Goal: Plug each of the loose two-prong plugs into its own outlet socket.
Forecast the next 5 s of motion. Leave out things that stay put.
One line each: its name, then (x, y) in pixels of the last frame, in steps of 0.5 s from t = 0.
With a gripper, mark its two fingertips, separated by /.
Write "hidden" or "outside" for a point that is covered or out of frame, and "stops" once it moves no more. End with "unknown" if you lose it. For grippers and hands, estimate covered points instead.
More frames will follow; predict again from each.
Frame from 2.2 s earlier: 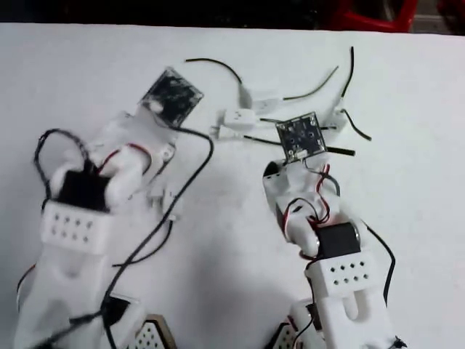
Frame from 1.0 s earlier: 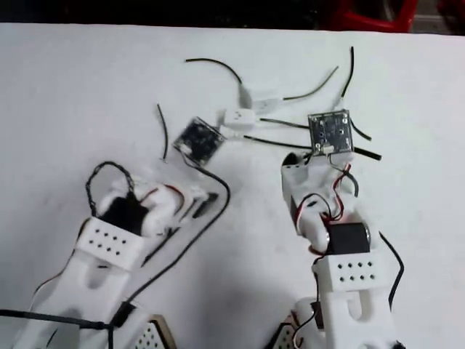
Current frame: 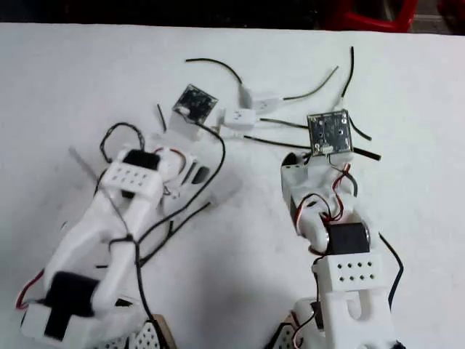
white outlet socket with black cord: (226, 190) (226, 190) hidden (231, 198) (241, 210) (243, 213) stops
white two-prong plug with black cord: (300, 156) (300, 156) (300, 156) (300, 156) (300, 156) (292, 165) (270, 187) (253, 201) (251, 204) (254, 204) hidden
left gripper: (209, 178)/(190, 172) (224, 195)/(208, 184) (229, 198)/(215, 186) (225, 188)/(214, 178) (234, 188)/(220, 177) (206, 186)/(189, 177) (161, 202)/(141, 198) (144, 222)/(125, 218) stops
right gripper: (292, 153)/(308, 153) (292, 153)/(308, 153) (292, 153)/(308, 153) (292, 153)/(308, 153) (292, 153)/(308, 153) (283, 164)/(299, 162) (261, 188)/(277, 184) (245, 201)/(260, 197) (243, 203)/(259, 198) (249, 203)/(264, 198) (248, 202)/(263, 198)

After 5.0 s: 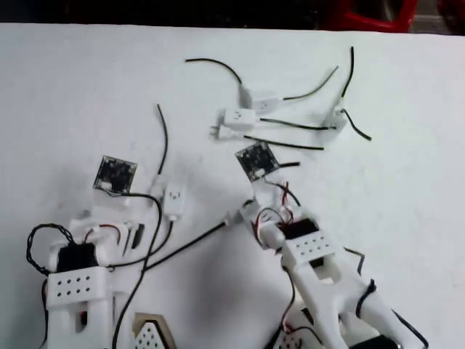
white outlet socket with black cord: (244, 214) (247, 169) (239, 99) (230, 82) (229, 90) stops
white outlet socket with black cord: (240, 119) (240, 119) (240, 119) (240, 119) (240, 119) (240, 120) (240, 123) (234, 135) (227, 163) hidden hidden
white two-prong plug with black cord: (228, 133) (228, 133) (228, 133) (228, 133) (228, 133) (228, 134) (227, 134) (219, 148) (210, 176) (206, 189) (205, 188)
right gripper: (248, 202)/(263, 198) (253, 156)/(268, 153) (247, 88)/(262, 85) (236, 70)/(252, 68) (232, 80)/(253, 77) (233, 95)/(253, 92) (234, 112)/(253, 108) (223, 127)/(244, 124) (214, 153)/(234, 148) (213, 181)/(232, 173) (217, 197)/(235, 186)

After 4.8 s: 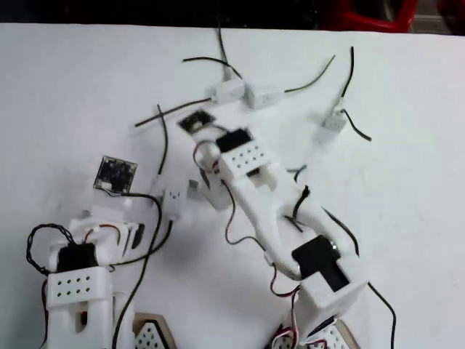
white two-prong plug with black cord: (205, 190) (206, 185) (206, 185) (208, 183) (214, 184) (223, 187) (227, 188) hidden hidden hidden (223, 185)
right gripper: (212, 196)/(231, 185) (225, 199)/(241, 188) (223, 196)/(242, 188) (225, 195)/(243, 185) (233, 191)/(250, 181) (241, 187)/(259, 177) (276, 182)/(295, 172) (241, 200)/(259, 189) (219, 207)/(236, 195) (216, 197)/(234, 187) (214, 187)/(231, 179)

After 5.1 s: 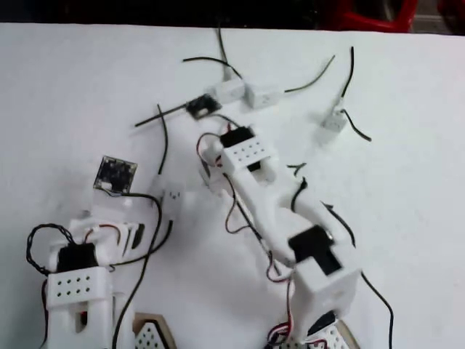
white two-prong plug with black cord: (223, 185) (240, 149) (301, 137) (325, 179) (334, 196) (334, 196) (334, 196) (336, 195) (324, 199) (294, 209) (256, 222)
right gripper: (214, 185)/(230, 177) (233, 148)/(249, 146) (295, 132)/(310, 140) (316, 153)/(339, 157) (327, 168)/(347, 153) (333, 200)/(335, 175) (335, 204)/(336, 187) (336, 203)/(337, 187) (322, 207)/(325, 191) (291, 215)/(297, 201) (251, 227)/(261, 216)

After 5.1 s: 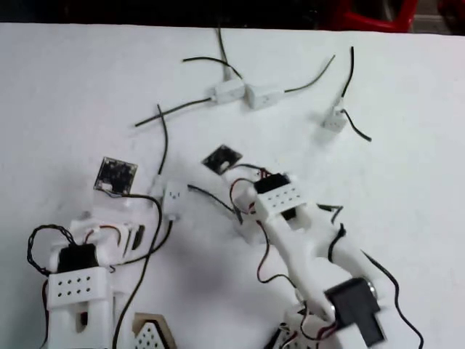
white two-prong plug with black cord: (248, 225) (247, 225) (251, 232) (260, 193) (248, 196) (232, 203) (215, 211) (266, 183) (313, 160) (340, 158) (344, 158)
left gripper: (143, 226)/(124, 222) (143, 226)/(124, 222) (143, 226)/(124, 222) (143, 226)/(124, 222) (167, 214)/(143, 207) (195, 200)/(165, 189) (223, 185)/(187, 171) (212, 177)/(176, 163) (206, 172)/(176, 155) (224, 177)/(212, 149) (236, 181)/(229, 156)
right gripper: (243, 229)/(254, 219) (242, 230)/(254, 219) (245, 236)/(257, 225) (254, 198)/(268, 189) (241, 201)/(256, 192) (225, 210)/(239, 198) (209, 219)/(222, 204) (257, 182)/(273, 179) (303, 152)/(321, 159) (331, 149)/(347, 160) (335, 148)/(351, 160)

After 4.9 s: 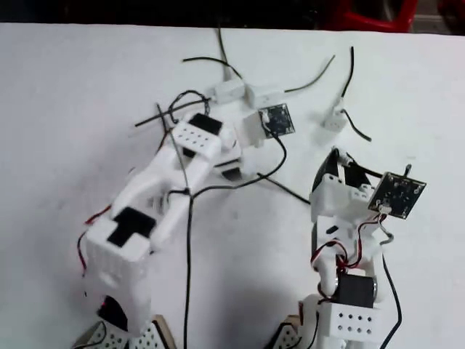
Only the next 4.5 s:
white outlet socket with black cord: (238, 166) (236, 172) (234, 179) (239, 212) (243, 232) (243, 232) (247, 238) (251, 246) (251, 246) (243, 225)
left gripper: (237, 179)/(230, 155) (232, 188)/(227, 162) (227, 197)/(225, 169) (229, 216)/(220, 191) (232, 225)/(219, 201) (237, 217)/(223, 194) (241, 237)/(230, 216) (251, 249)/(240, 230) (256, 266)/(242, 237) (245, 239)/(234, 220)

